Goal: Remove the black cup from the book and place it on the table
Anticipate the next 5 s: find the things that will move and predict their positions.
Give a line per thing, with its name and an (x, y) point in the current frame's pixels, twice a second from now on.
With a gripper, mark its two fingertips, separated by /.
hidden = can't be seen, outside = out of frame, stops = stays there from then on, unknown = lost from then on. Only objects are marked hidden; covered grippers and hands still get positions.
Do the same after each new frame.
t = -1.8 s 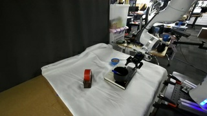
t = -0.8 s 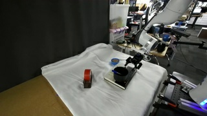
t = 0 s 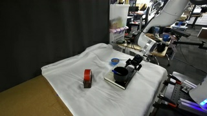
blue pen: (117, 73) (117, 73) (117, 73) (117, 73) (117, 73) (117, 73) (117, 73) (117, 73) (115, 71) (114, 69) (113, 70)
gripper: (132, 73)/(126, 68) (130, 72)/(124, 68) (129, 72)/(123, 67) (128, 72)/(122, 68) (128, 72)/(122, 68) (127, 72)/(121, 68) (127, 72)/(121, 68) (127, 73)/(121, 68) (125, 72)/(122, 70) stops

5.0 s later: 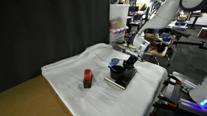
black cup: (117, 72) (116, 71) (113, 68) (111, 66) (109, 65) (108, 64) (107, 65) (106, 65) (106, 66) stops
blue pen: (113, 70) (112, 68) (110, 66) (107, 64) (106, 63) (104, 63) (104, 63) (103, 63) stops
gripper: (124, 72)/(123, 71) (123, 70)/(122, 69) (120, 67)/(119, 66) (118, 65)/(117, 64) (116, 65)/(116, 64) (115, 64)/(114, 63) (114, 64)/(114, 64) (114, 65)/(113, 64) (113, 66)/(113, 66) stops

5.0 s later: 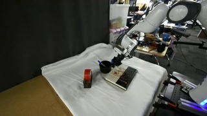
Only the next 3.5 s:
gripper: (114, 68)/(112, 66) (114, 68)/(112, 66) (115, 67)/(112, 64) (119, 65)/(116, 61) (119, 68)/(116, 63) (119, 68)/(115, 63) (121, 66)/(117, 61) (122, 66)/(117, 61)

